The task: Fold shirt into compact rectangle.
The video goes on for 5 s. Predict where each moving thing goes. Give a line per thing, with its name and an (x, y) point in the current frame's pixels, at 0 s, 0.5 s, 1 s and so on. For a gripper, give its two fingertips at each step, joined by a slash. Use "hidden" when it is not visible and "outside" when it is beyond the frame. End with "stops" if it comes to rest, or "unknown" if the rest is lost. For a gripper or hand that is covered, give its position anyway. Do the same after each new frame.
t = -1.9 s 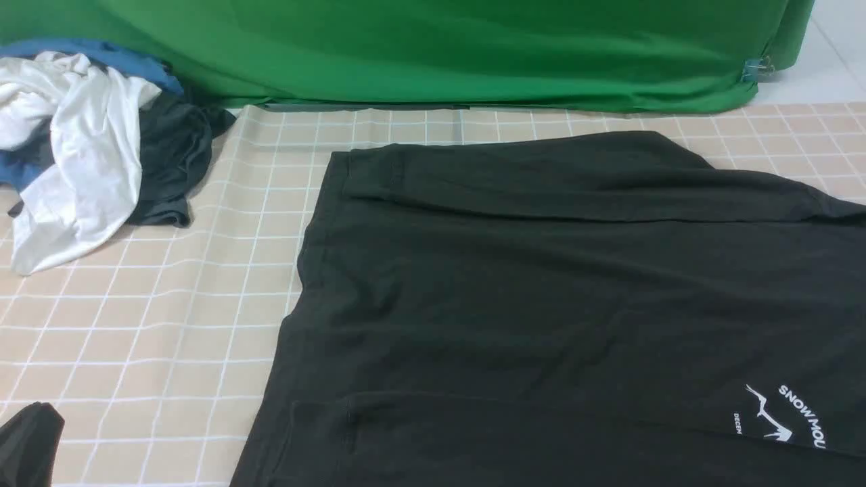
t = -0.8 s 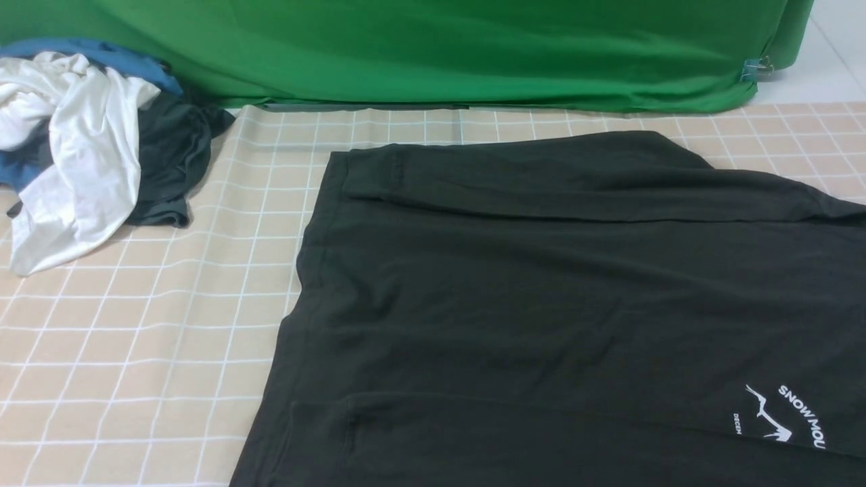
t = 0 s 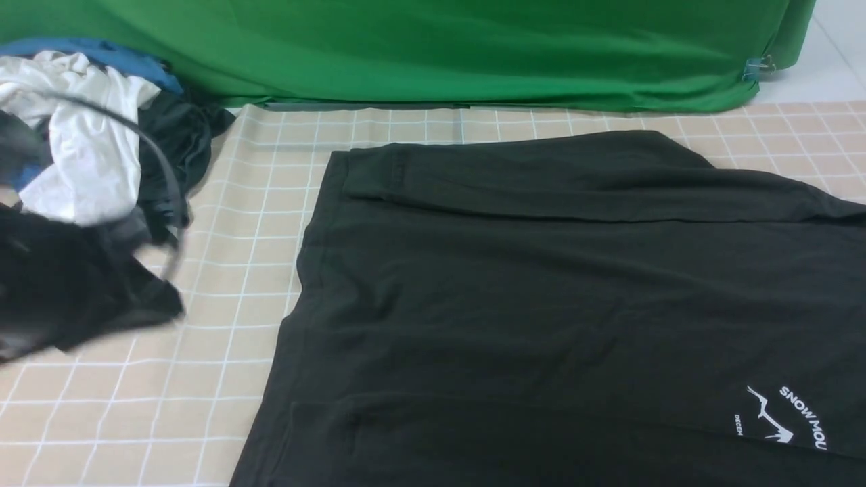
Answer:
robot's left gripper: (161, 300)/(162, 299) (273, 454)/(276, 454) (286, 409)/(340, 409) (296, 423)/(300, 424) (310, 261)/(315, 262) (328, 200)/(333, 200) (341, 206)/(346, 207) (315, 176)/(348, 179) (332, 138)/(356, 132) (348, 186)/(373, 181) (349, 137)/(351, 137)

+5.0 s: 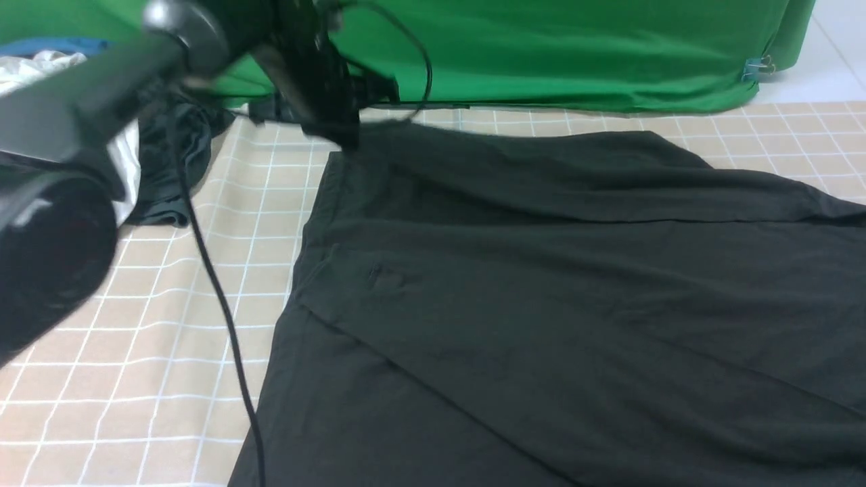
robot's left gripper: (349, 137)/(351, 137) (313, 112)/(316, 112) (279, 214)/(282, 214) (268, 260)/(292, 257) (337, 272)/(341, 272) (358, 272)/(360, 272) (352, 272)/(354, 272) (352, 271)/(353, 271) (338, 280)/(339, 280) (294, 313)/(324, 314) (311, 332)/(350, 331)
robot's right gripper: outside outside outside outside (831, 251)/(835, 251) (763, 187)/(804, 193) (744, 226)/(777, 232) (775, 175)/(779, 175) (768, 183)/(822, 187) (801, 208)/(835, 211) (776, 207)/(809, 208)

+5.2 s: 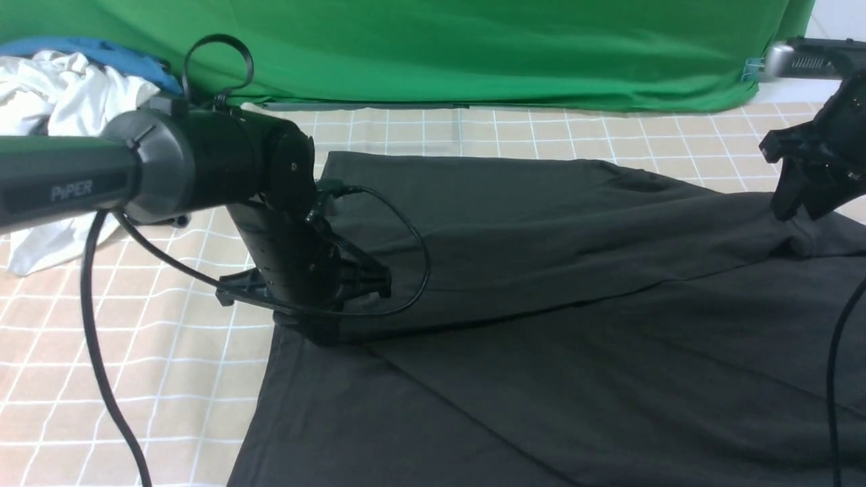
dark gray long-sleeve shirt: (566, 334) (563, 337) (563, 337) (562, 336) (560, 337) (558, 339) (558, 340) (558, 340) (557, 340) (547, 342) (540, 345)
robot's left gripper: (324, 335)/(331, 334) (304, 315)/(308, 315) (309, 307)/(313, 306) (309, 305)/(313, 304) (277, 310)/(281, 309) (260, 303)/(287, 302) (233, 429)/(236, 428) outside outside outside outside
robot's right gripper: (776, 208)/(809, 208) (793, 210)/(828, 207) (765, 247)/(822, 242) (781, 251)/(789, 251) (804, 237)/(811, 236) (795, 240)/(833, 234) (840, 257)/(845, 257) (856, 276)/(860, 276) (857, 286)/(862, 286) outside outside

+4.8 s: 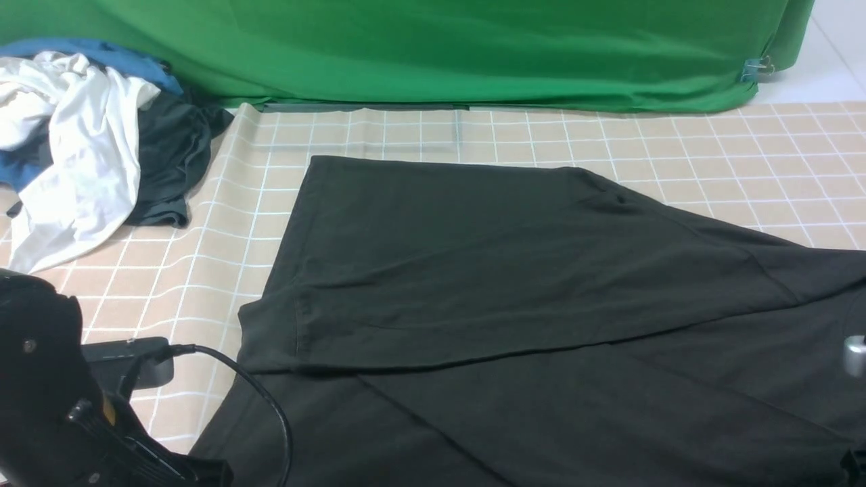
dark gray long-sleeve shirt: (540, 345) (540, 345) (540, 345) (538, 313) (536, 281) (534, 262) (534, 262) (534, 262) (532, 256) (529, 243) (540, 249)
robot's left gripper: outside outside (158, 473)/(160, 473) (207, 246)/(208, 245) (265, 147)/(266, 146) (273, 149)/(274, 149) (274, 150)/(275, 150) (274, 150)/(275, 150) (275, 145)/(276, 144) (278, 122)/(279, 121) (276, 129)/(289, 123)
robot's right gripper: outside outside outside outside (815, 212)/(820, 212) (746, 182)/(775, 179) (610, 214)/(643, 201) (595, 210)/(630, 202) (605, 198)/(610, 197) (614, 153)/(619, 152) (594, 137)/(618, 130)

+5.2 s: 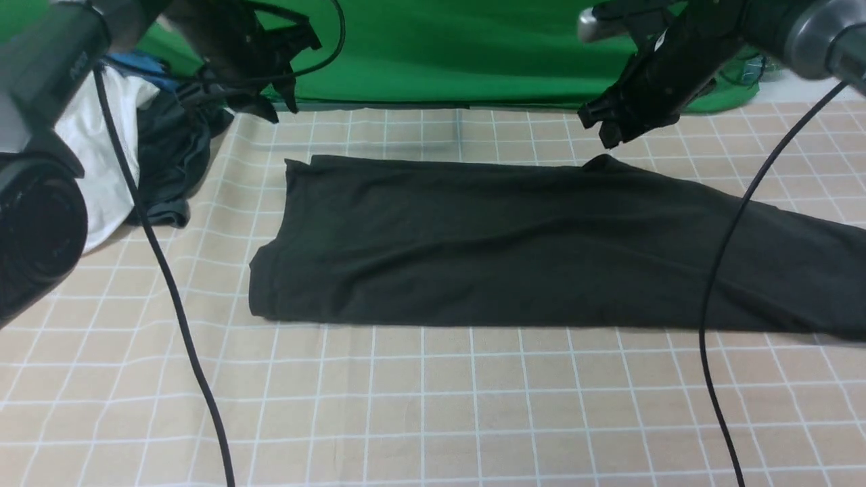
robot's left gripper: (278, 113)/(294, 106) (380, 187)/(381, 187) (373, 170)/(374, 170) (316, 206)/(318, 206) (325, 266)/(326, 266) (327, 267)/(328, 267) (317, 270)/(319, 269) (260, 240)/(272, 236) (264, 285)/(292, 277) (264, 307)/(266, 307) (285, 251)/(287, 251)
robot's right gripper: (603, 138)/(619, 134) (575, 199)/(577, 198) (595, 161)/(598, 160) (862, 165)/outside outside outside outside outside outside outside outside

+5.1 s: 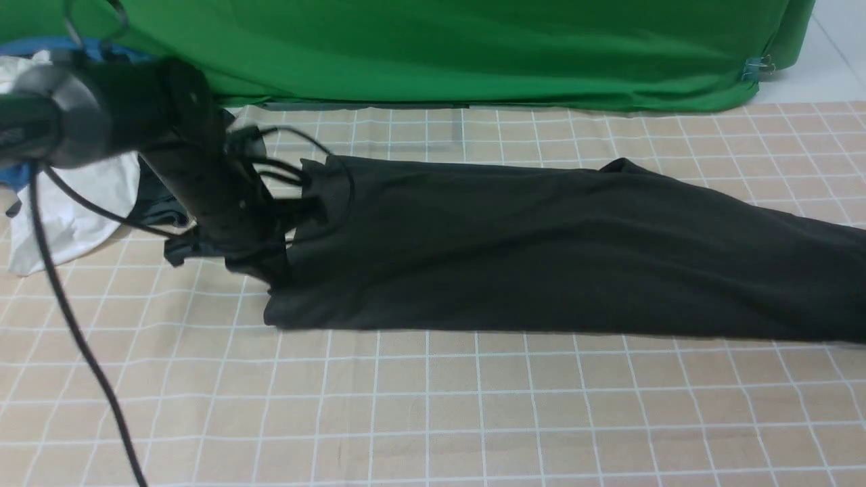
dark gray long-sleeve shirt: (558, 256) (558, 256) (558, 256) (551, 259) (543, 263) (521, 276) (517, 279) (527, 272) (539, 264) (508, 266) (448, 275)
robot's left gripper: (283, 276)/(285, 276) (276, 183)/(277, 183) (289, 254)/(319, 248) (282, 275)/(333, 267) (293, 276)/(303, 275) (236, 296)/(247, 295) (180, 273)/(228, 274) (243, 176)/(245, 176) (143, 95)/(145, 95) (128, 107)/(130, 106) (180, 191)/(182, 191)
robot's right gripper: outside outside outside outside outside outside (839, 250)/outside (835, 281)/outside outside (736, 94)/(748, 94) (378, 134)/(389, 134)

